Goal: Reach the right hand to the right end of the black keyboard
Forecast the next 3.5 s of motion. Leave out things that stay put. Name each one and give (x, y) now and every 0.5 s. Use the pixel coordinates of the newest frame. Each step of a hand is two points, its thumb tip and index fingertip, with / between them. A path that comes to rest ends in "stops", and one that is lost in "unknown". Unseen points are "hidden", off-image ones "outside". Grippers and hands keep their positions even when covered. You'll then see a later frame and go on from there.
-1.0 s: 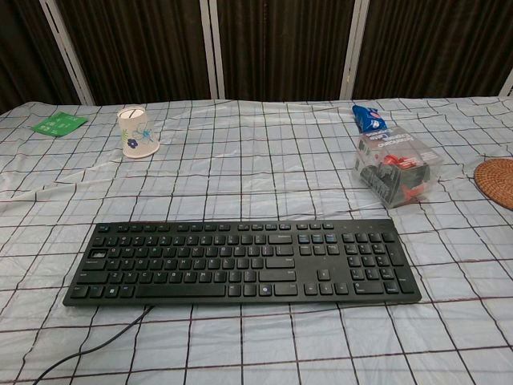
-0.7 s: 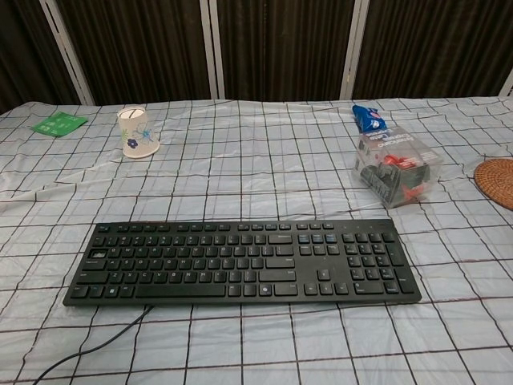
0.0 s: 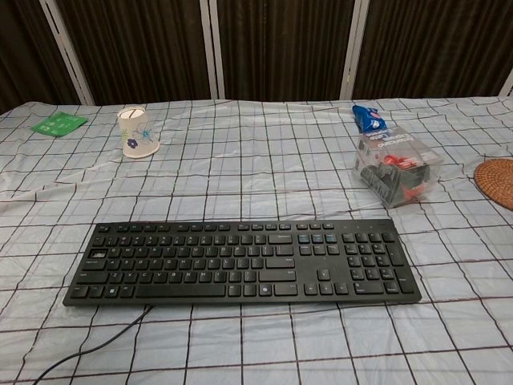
right robot hand: outside outside (511, 258)/(463, 200) (445, 276)/(405, 230) (415, 279)/(378, 229) (411, 289)/(378, 240) (410, 298)/(377, 248) (408, 300)/(375, 250)

